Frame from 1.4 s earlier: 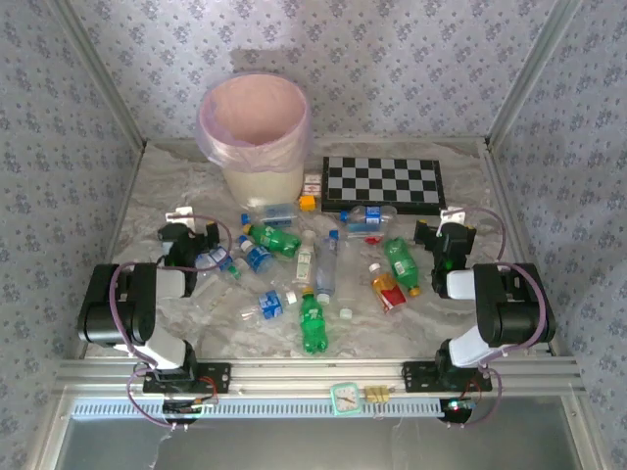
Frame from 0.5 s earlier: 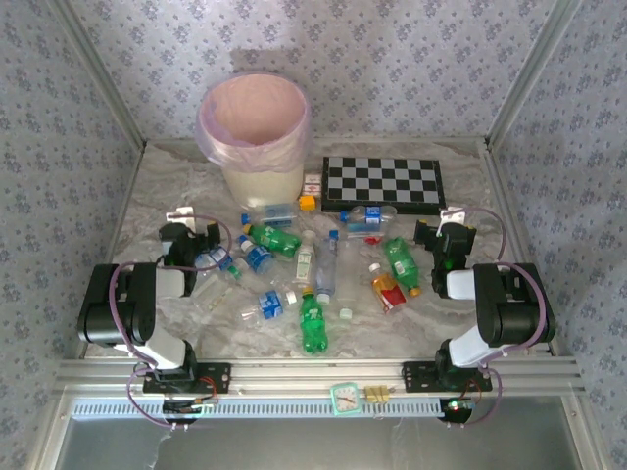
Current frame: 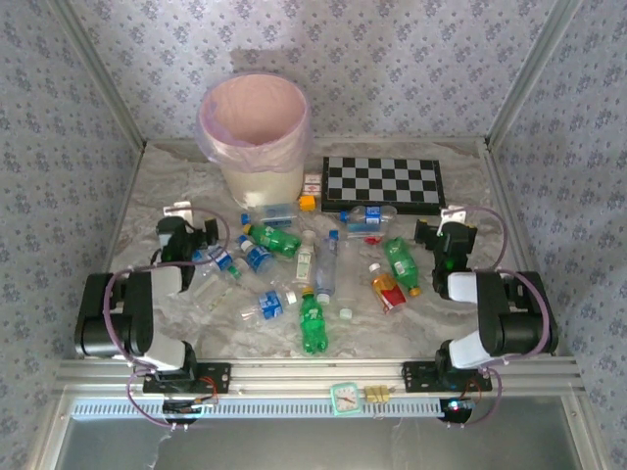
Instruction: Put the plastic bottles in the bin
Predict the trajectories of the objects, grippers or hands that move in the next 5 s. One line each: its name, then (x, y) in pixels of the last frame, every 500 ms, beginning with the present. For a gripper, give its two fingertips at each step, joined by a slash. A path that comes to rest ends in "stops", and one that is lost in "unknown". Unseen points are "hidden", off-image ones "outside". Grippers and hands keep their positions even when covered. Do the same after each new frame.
green soda bottle with yellow cap: (402, 264) (402, 264) (402, 264) (401, 261) (399, 239) (394, 217) (373, 200) (355, 194) (342, 187) (328, 179) (306, 159)
robot's left gripper: (174, 225)/(207, 221) (150, 201)/(181, 183) (208, 226)/(233, 208) (240, 239)/(267, 225) (260, 223)/(288, 213) (301, 198)/(324, 200) (339, 201)/(355, 215) (347, 203)/(364, 215) (352, 201)/(363, 209) (348, 198)/(359, 203) (311, 156)/(326, 161)
robot's right gripper: (426, 220)/(461, 225) (427, 193)/(463, 203) (387, 238)/(421, 240) (390, 260)/(416, 259) (390, 254)/(409, 253) (389, 205)/(407, 208) (367, 182)/(380, 188) (351, 181)/(363, 188) (350, 183)/(362, 190) (353, 178)/(375, 190) (382, 189)/(408, 205)

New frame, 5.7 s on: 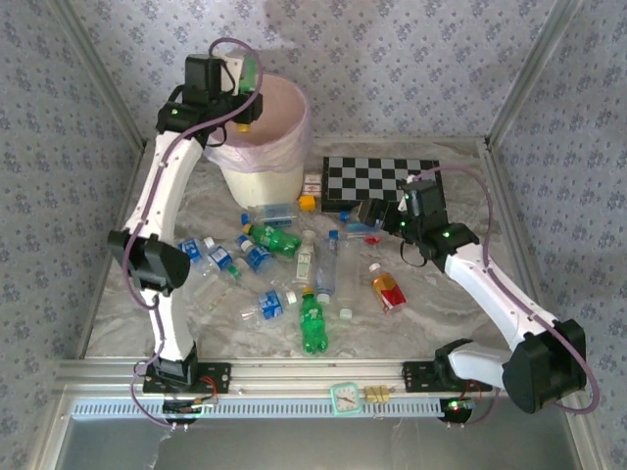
bottle with red and gold label: (387, 290) (387, 290) (387, 290) (386, 291) (385, 292) (385, 284) (385, 272) (370, 222) (346, 196) (341, 190) (335, 183)
robot's left gripper: (234, 98)/(255, 101) (233, 117)/(260, 120) (245, 110)/(280, 117) (289, 162)/(321, 170) (309, 192)/(338, 196) (309, 190)/(338, 194) (307, 190)/(335, 193) (326, 196)/(348, 204) (338, 208)/(357, 218) (340, 209)/(352, 214) (337, 208)/(350, 213)
robot's right gripper: (365, 209)/(396, 219) (368, 210)/(400, 220) (364, 221)/(397, 229) (357, 259)/(390, 259) (365, 279)/(392, 277) (372, 288)/(395, 286) (373, 259)/(392, 261) (367, 183)/(382, 190) (339, 179)/(353, 187) (334, 183)/(348, 190) (338, 177)/(360, 190)

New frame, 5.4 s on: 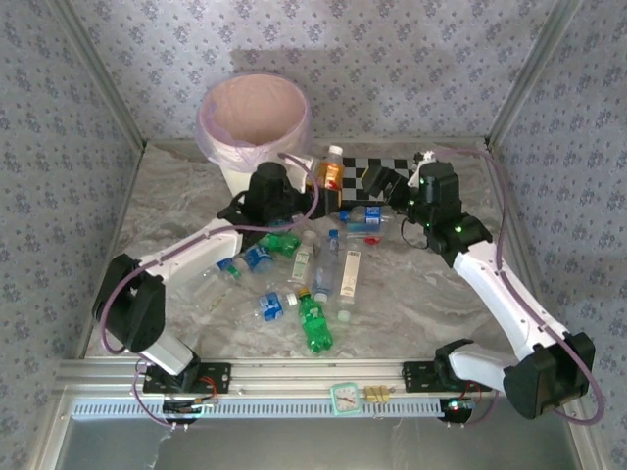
bottle with red and gold label: (330, 177) (283, 102) (246, 91) (250, 104) hidden hidden hidden hidden hidden hidden hidden
blue-label bottle with white cap: (181, 255) (181, 255) (181, 255) (181, 255) (181, 255) (181, 255) (181, 255) (181, 255) (180, 256) (174, 241) (149, 190)
robot's left gripper: (324, 189)/(339, 193) (274, 112)/(294, 118) (233, 106)/(253, 106) (234, 121)/(262, 122) (220, 116)/(256, 115) (146, 188)/(180, 166) (151, 261)/(159, 226) (175, 275)/(174, 242) (178, 274)/(178, 249) (172, 257)/(170, 238) (136, 191)/(140, 172)
robot's right gripper: (368, 174)/(394, 189) (371, 188)/(400, 202) (360, 200)/(390, 209) (348, 207)/(381, 210) (344, 209)/(378, 210) (342, 214)/(376, 213) (341, 213)/(375, 212) (343, 216)/(377, 215) (345, 216)/(380, 215) (344, 216)/(379, 215) (340, 216)/(375, 215)

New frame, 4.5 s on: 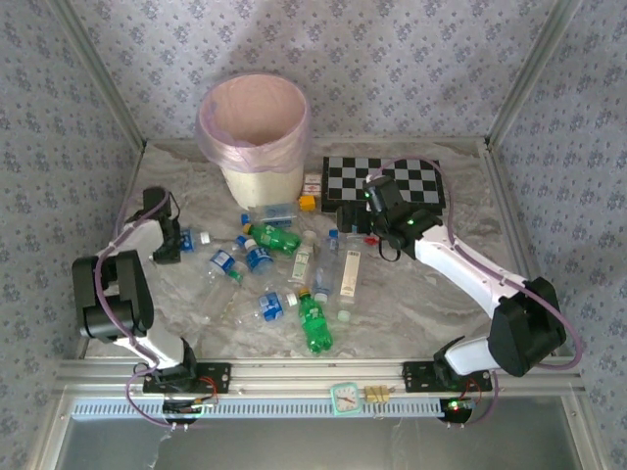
blue-label bottle with white cap: (174, 241) (149, 190) (178, 96) (238, 65) (265, 110) hidden hidden hidden hidden hidden hidden
clear bottle with cream label: (349, 278) (349, 278) (349, 278) (349, 278) (349, 278) (349, 278) (349, 278) (349, 278) (352, 277) (355, 274) (357, 254)
robot's left gripper: (171, 256)/(170, 237) (136, 190)/(140, 171) (163, 87)/(177, 77) (236, 60)/(253, 57) (262, 106)/(280, 109) (253, 107)/(283, 112) (262, 121)/(299, 130) (262, 212)/(291, 209) (256, 231)/(285, 227) (269, 218)/(297, 213) (292, 211)/(315, 210)
robot's right gripper: (344, 216)/(379, 215) (340, 216)/(375, 215) (336, 216)/(370, 215) (340, 217)/(375, 216) (344, 220)/(379, 218) (345, 219)/(381, 218) (364, 222)/(399, 227) (352, 236)/(383, 247) (344, 258)/(371, 267) (352, 256)/(368, 262) (353, 219)/(369, 224)

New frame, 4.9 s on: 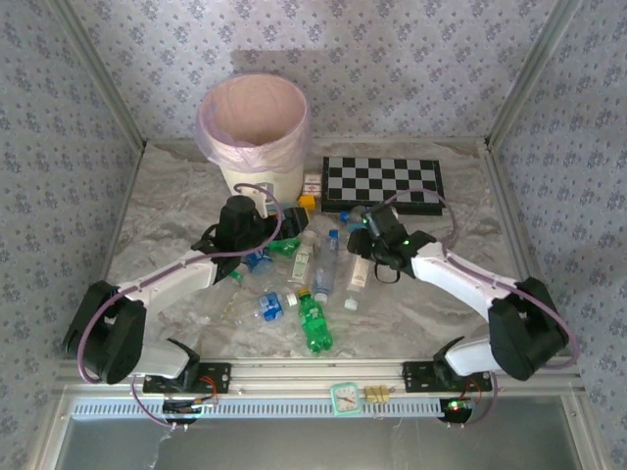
clear bottle with cream label: (360, 265) (347, 218) (340, 215) (339, 215) (334, 198) (330, 144) (295, 117) (258, 93) hidden hidden hidden
robot's left gripper: (279, 215)/(305, 212) (318, 210)/(337, 215) (336, 222)/(354, 228) (340, 225)/(352, 228) (331, 217)/(343, 219) (329, 157)/(343, 164) (279, 103)/(299, 116) (246, 94)/(267, 104) (248, 114)/(270, 122) (241, 113)/(272, 121) (205, 143)/(244, 143)
robot's right gripper: (355, 242)/(371, 247) (344, 191)/(359, 196) (338, 190)/(351, 194) (337, 191)/(352, 195) (350, 181)/(375, 191) (358, 192)/(385, 205) (350, 199)/(376, 211) (348, 202)/(375, 214) (350, 207)/(377, 219) stops

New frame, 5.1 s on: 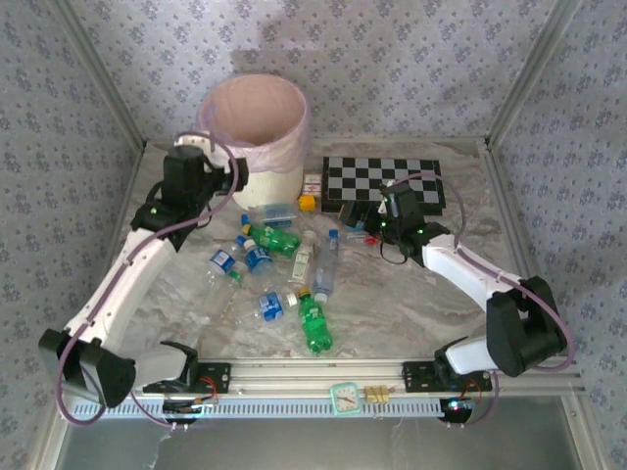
blue-label bottle with blue cap: (218, 265) (218, 265) (218, 265) (216, 267) (214, 268) (214, 264) (205, 246) (188, 181) (222, 134) (251, 97) (262, 121)
robot's left gripper: (199, 165)/(238, 161) (194, 234)/(230, 228) (203, 252)/(237, 246) (204, 257)/(237, 250) (203, 260)/(232, 252) (203, 258)/(222, 252) (191, 239)/(208, 233) (171, 162)/(188, 154) (199, 80)/(217, 78) (244, 81)/(260, 82) (256, 110)/(275, 111)

